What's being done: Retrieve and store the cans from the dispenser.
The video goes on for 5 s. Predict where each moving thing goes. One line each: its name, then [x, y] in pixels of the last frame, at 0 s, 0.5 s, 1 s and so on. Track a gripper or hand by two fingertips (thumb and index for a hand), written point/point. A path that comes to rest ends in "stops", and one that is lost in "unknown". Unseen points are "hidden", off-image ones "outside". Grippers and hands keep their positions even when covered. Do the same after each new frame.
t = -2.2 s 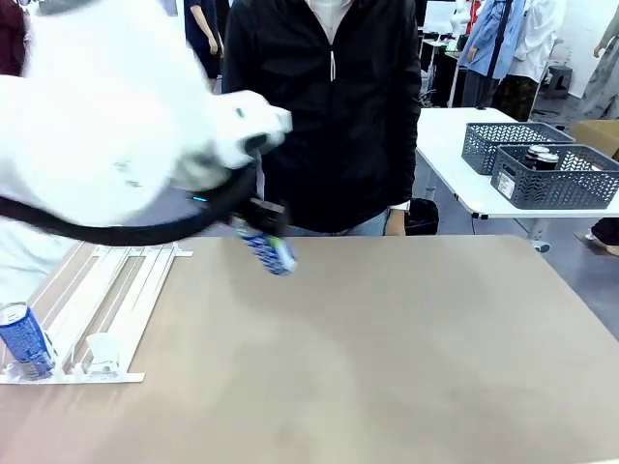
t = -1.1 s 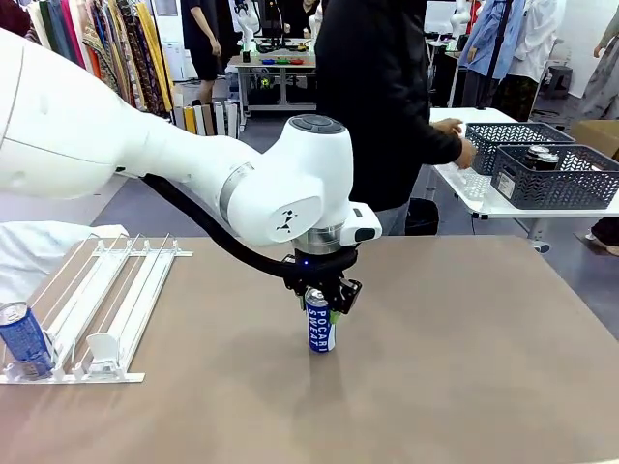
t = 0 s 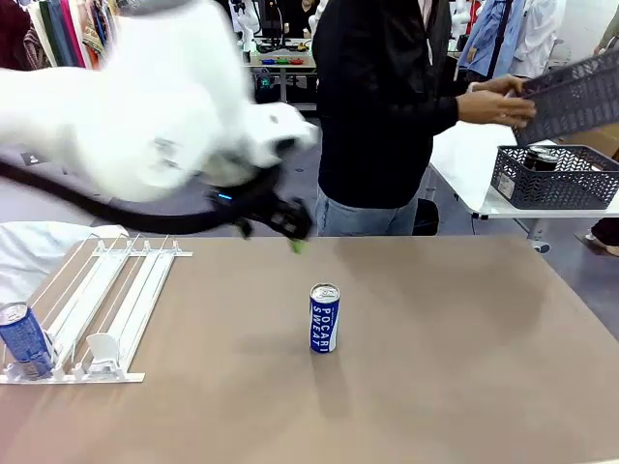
blue Pocari Sweat can: [324, 318] [324, 318] [324, 318] [324, 318] [324, 318] [324, 318] [324, 318] [324, 318] [390, 251] [467, 236] [489, 258]
gray perforated plastic basket: [573, 98] [535, 197] [497, 296] stops
hand on the left: [513, 95]/[535, 103] [468, 160]/[478, 177] [424, 225]/[421, 251] [354, 232]/[349, 251] [283, 238]/[278, 251] [272, 237]/[266, 247] [311, 262]/[288, 277] [352, 296]/[308, 316] [406, 223]/[408, 245] [475, 205]/[494, 229] [491, 228]/[513, 253]
hand on the right: [506, 94]/[525, 87] [503, 163]/[519, 158] [500, 232]/[513, 229] [449, 234]/[459, 237] [398, 237]/[406, 244] [380, 238]/[387, 247] [396, 235]/[402, 245] [415, 231]/[421, 242] outside outside outside
robot's left gripper: [304, 252]/[258, 237] [90, 207]/[49, 223] outside outside outside outside outside outside outside outside [27, 325]/outside

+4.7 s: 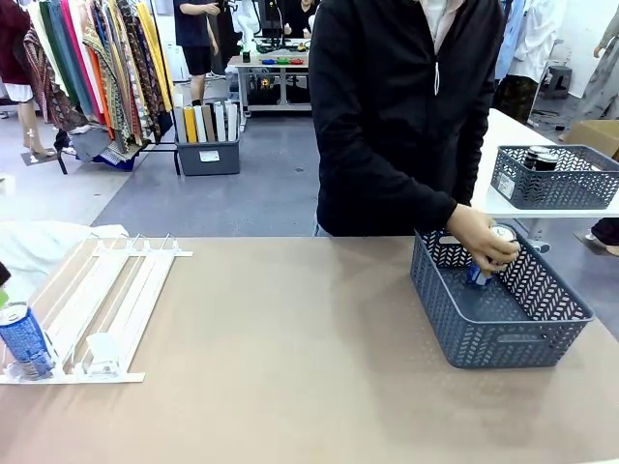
blue Pocari Sweat can: [25, 340] [25, 340] [25, 340] [25, 340] [27, 341] [22, 331] [1, 286] hidden hidden [167, 264] [286, 290]
hand on the left: [497, 225]/[518, 248] [487, 229]/[509, 256] [375, 200]/[377, 191] [262, 240]/[256, 250] outside outside [269, 240]/[263, 249] [295, 238]/[289, 249] [305, 237]/[299, 248] [306, 236]/[300, 247] outside
hand on the right: outside outside [411, 235]/[417, 245] [381, 236]/[388, 246] [383, 237]/[390, 246] [386, 242]/[392, 250] [391, 237]/[397, 247] [396, 235]/[402, 245] [401, 234]/[407, 245] stops
robot's left gripper: [0, 307]/outside [40, 329]/outside [47, 335]/outside [47, 334]/[0, 334] [39, 337]/[8, 336] [31, 327]/[0, 327] outside outside outside [176, 257]/[150, 251] [298, 295]/[275, 280]

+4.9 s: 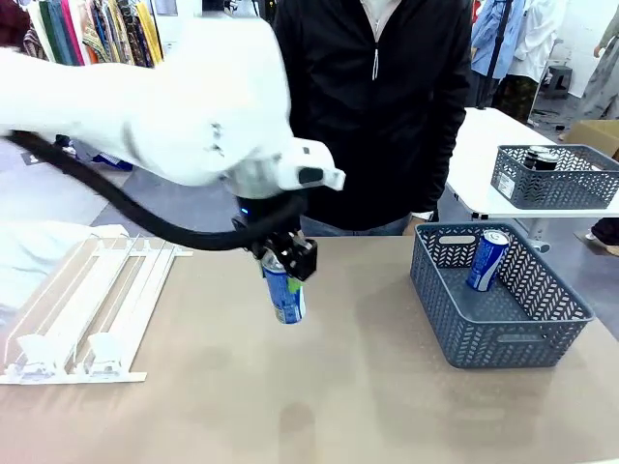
blue Pocari Sweat can: [283, 287] [298, 301] [309, 312] [309, 319] [309, 322] [309, 322] [320, 316] [362, 298] [437, 266] [452, 260] [452, 260]
hand on the left: outside outside outside outside outside [335, 236]/[321, 247] [339, 258]/[326, 275] [373, 268]/[367, 290] [447, 238]/[459, 254] [401, 209]/[406, 217] [291, 230]/[287, 241]
hand on the right: [404, 234]/[410, 245] [404, 235]/[410, 245] [403, 236]/[409, 246] [403, 236]/[408, 246] [402, 236]/[407, 246] [403, 235]/[408, 246] [406, 233]/[412, 244] [409, 232]/[415, 242] outside [394, 234]/[400, 243] [382, 235]/[389, 244]
robot's left gripper: [292, 287]/[268, 273] [307, 322]/[286, 307] [322, 313]/[299, 301] [323, 315]/[296, 300] [330, 299]/[291, 278] [237, 199]/[201, 204] [15, 188]/[21, 228] outside/[7, 260] outside/[0, 250] stops

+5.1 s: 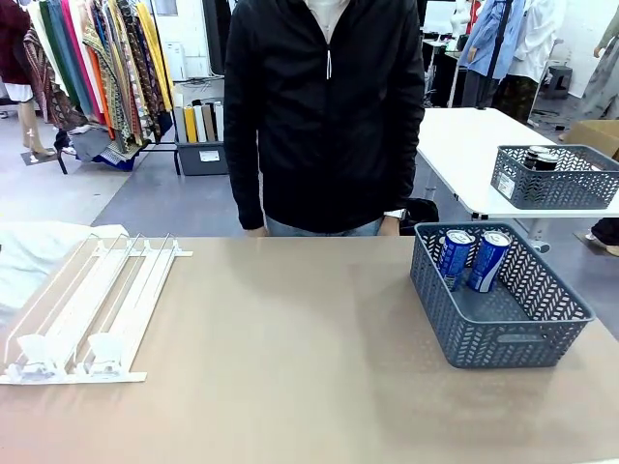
blue Pocari Sweat can: [488, 261] [488, 261] [488, 261] [488, 261] [480, 224] [493, 159] [519, 96] hidden [487, 146] stops
blue Pocari Sweat can: [452, 260] [452, 260] [452, 260] [452, 260] [449, 223] [470, 158] [505, 93] hidden [484, 141] stops
gray perforated plastic basket: [497, 296] [497, 296] [497, 296] [497, 296] [490, 251] [515, 173] [540, 112] [496, 150] [512, 150] stops
hand on the left: [268, 237]/[261, 248] outside [325, 234]/[318, 244] [419, 220]/[413, 248] [428, 200]/[429, 222] [471, 147]/[482, 160] [516, 103]/[533, 108] [488, 145]/[498, 150] [491, 147]/[497, 155] [399, 233]/[393, 244] [249, 237]/[243, 248]
hand on the right: [379, 235]/[386, 245] [384, 235]/[391, 245] [418, 225]/[426, 233] [508, 222]/[529, 238] [482, 194]/[501, 202] [474, 139]/[493, 139] [486, 81]/[507, 75] outside outside [419, 213]/[418, 225] [385, 235]/[393, 244]

